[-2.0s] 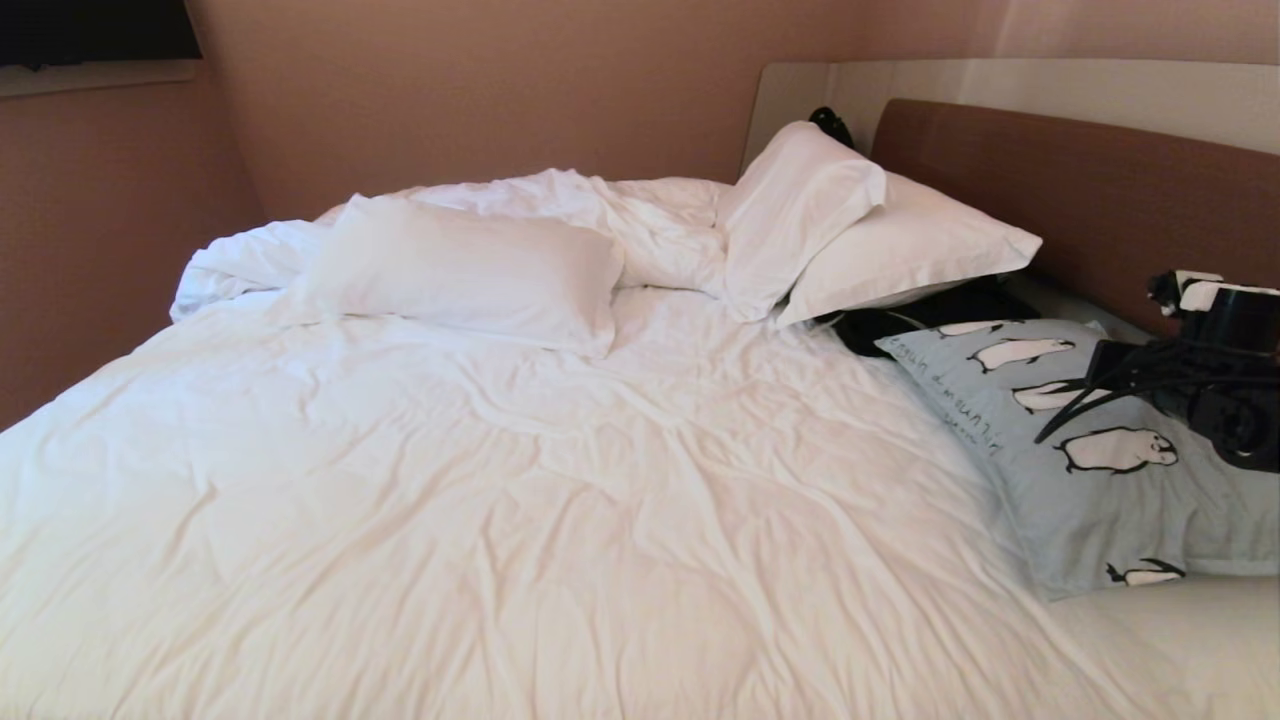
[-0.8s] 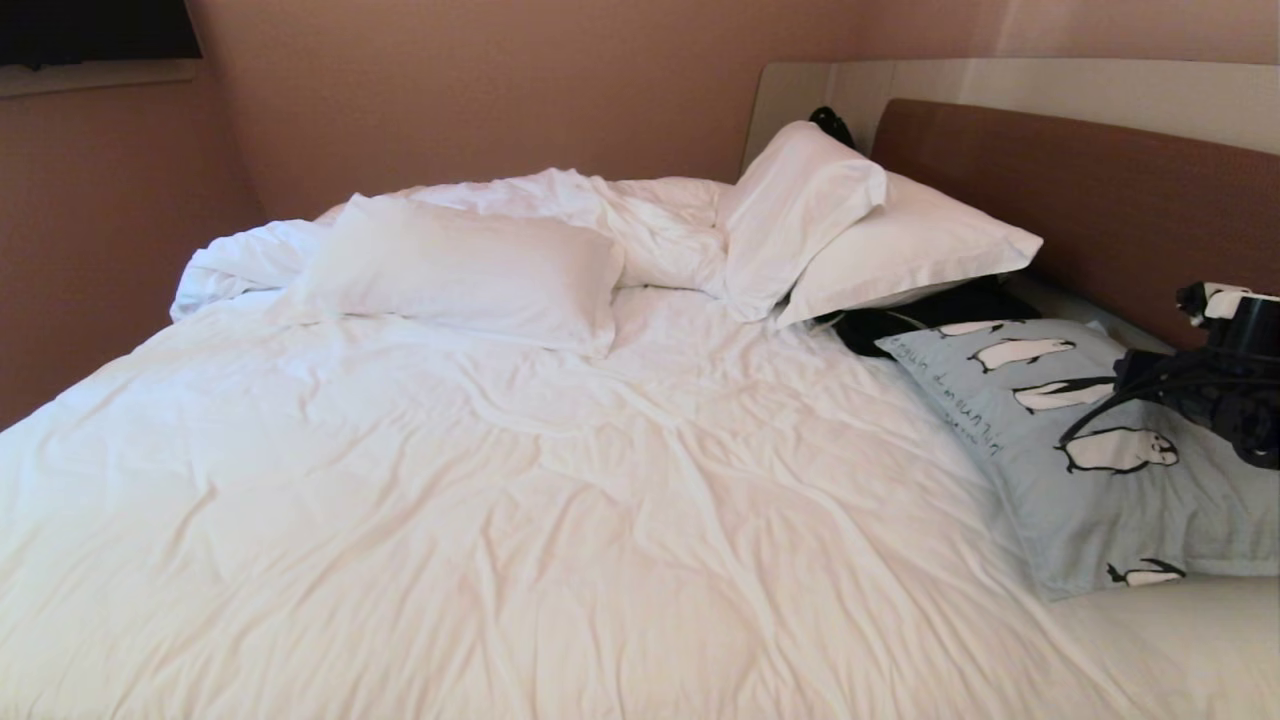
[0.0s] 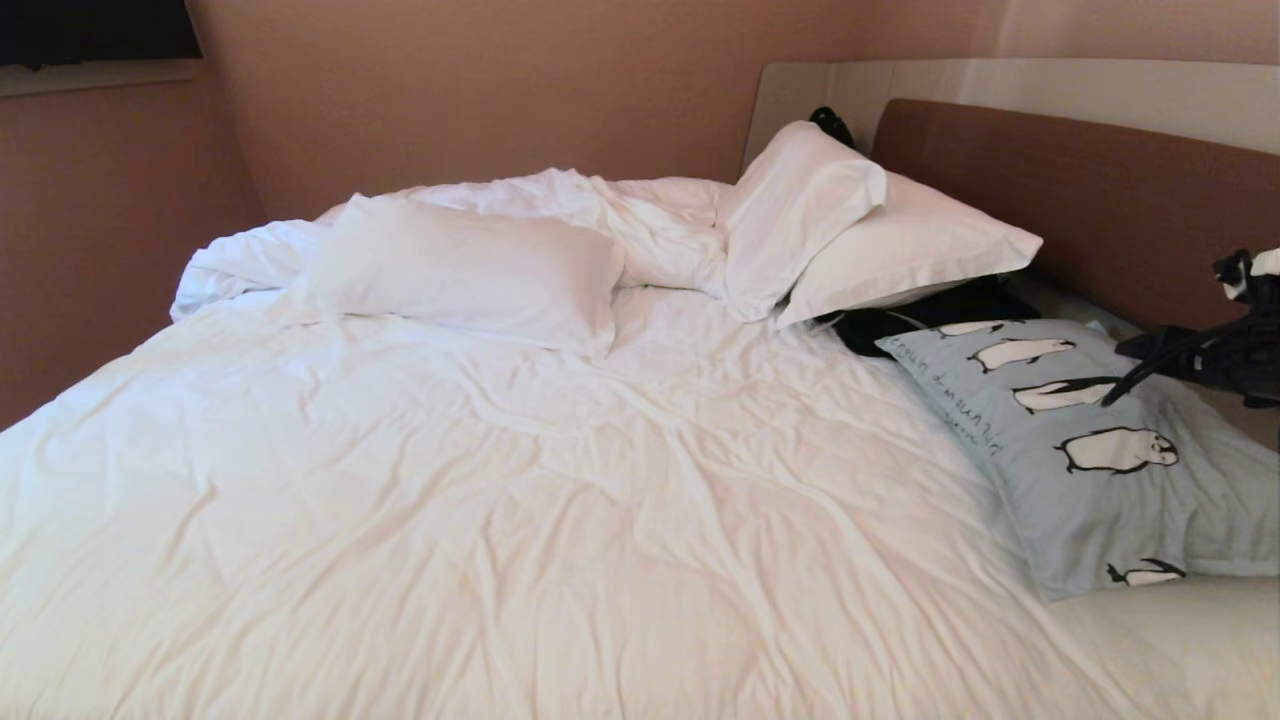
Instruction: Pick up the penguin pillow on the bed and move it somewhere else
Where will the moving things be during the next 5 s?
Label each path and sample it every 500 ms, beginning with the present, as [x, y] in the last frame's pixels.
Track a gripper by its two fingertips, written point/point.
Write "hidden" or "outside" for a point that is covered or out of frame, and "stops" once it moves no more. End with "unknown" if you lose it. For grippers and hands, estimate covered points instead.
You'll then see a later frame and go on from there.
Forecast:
light blue penguin pillow: [1106, 452] [1105, 453] [1103, 457] [1100, 458] [1096, 457] [1094, 456] [1096, 452] [1104, 438] [1110, 422] [1113, 392] [1122, 352]
robot's right gripper: [1114, 333]/[1200, 352] [1093, 392]/[1180, 417] [1089, 399]/[1176, 425] [1069, 424]/[1151, 449] [1052, 444]/[1131, 468] [1048, 452]/[1119, 474] [1081, 434]/[1110, 443] [1104, 392]/[1105, 393] [1112, 351]/[1112, 351] [1146, 300]/[1146, 300] [1177, 258]/[1178, 258]

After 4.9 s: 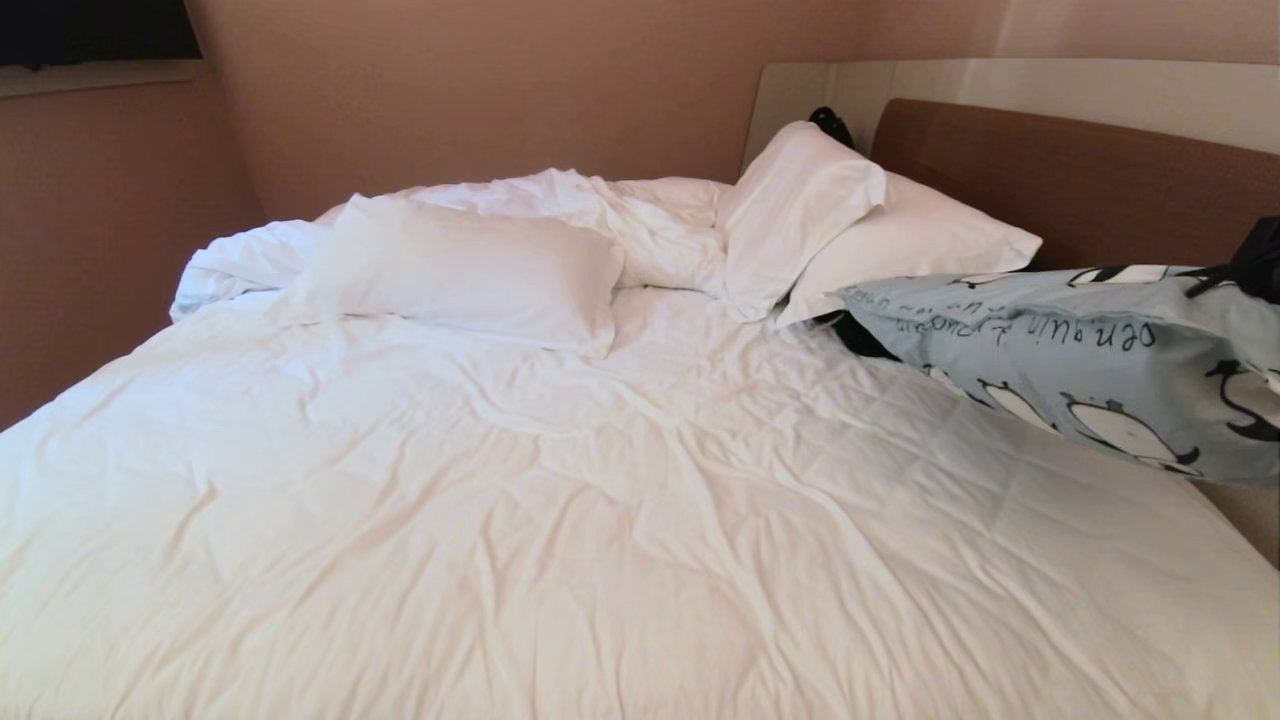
light blue penguin pillow: [1120, 362] [1126, 333] [1131, 323] [1130, 323] [1122, 329] [1117, 335] [1120, 338] [1118, 339] [1117, 340] stops
robot's right gripper: [1169, 269]/[1169, 269] [1198, 230]/[1198, 230] [1204, 217]/[1204, 217] [1205, 219]/[1205, 220] [1201, 221]/[1202, 221] [1190, 226]/[1190, 226] [1185, 228]/[1185, 229] [1182, 228]/[1183, 229] [1182, 229]/[1182, 229] stops

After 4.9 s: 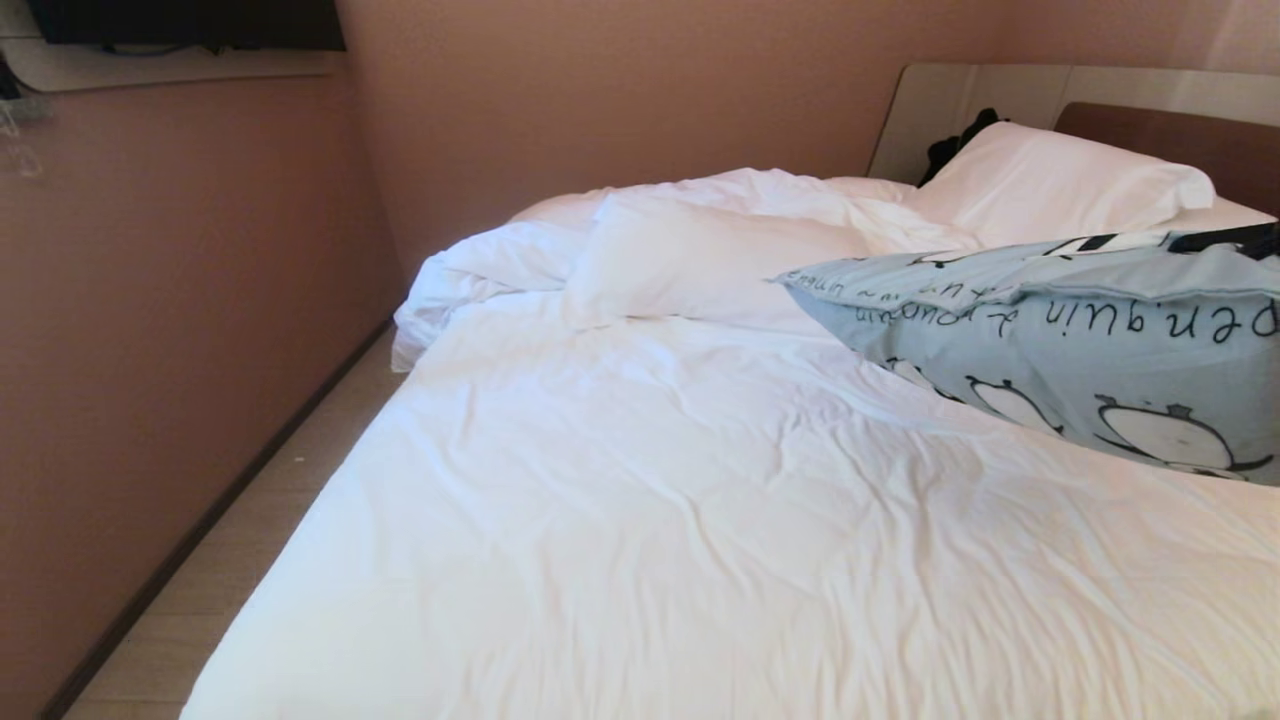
light blue penguin pillow: [1110, 344] [1098, 349] [1067, 368] [1024, 392] [941, 387] [857, 383] [782, 393] [730, 442] [678, 492] [660, 525] [673, 534]
robot's right gripper: [1173, 232]/[1173, 232] [1161, 237]/[1161, 238] [1136, 245]/[1136, 246] [1070, 268]/[1071, 269] [957, 278]/[957, 278] [852, 282]/[852, 282] [756, 269]/[757, 269] [674, 292]/[675, 292] [649, 385]/[649, 384] [660, 480]/[676, 470] [669, 456]/[723, 423]

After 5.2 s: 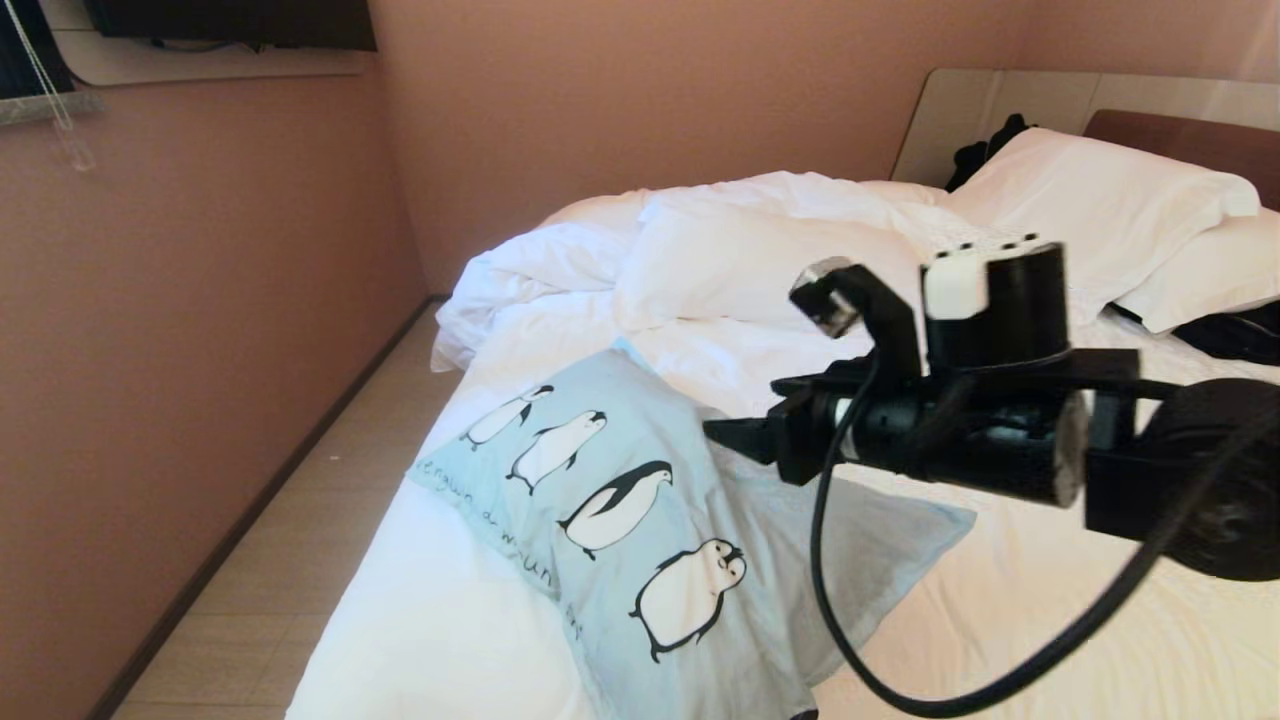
robot's right gripper: [703, 413]/[770, 376] [956, 320]/[1043, 310] [1141, 393]/[1143, 393] [1258, 458]/[1258, 459] outside outside stops

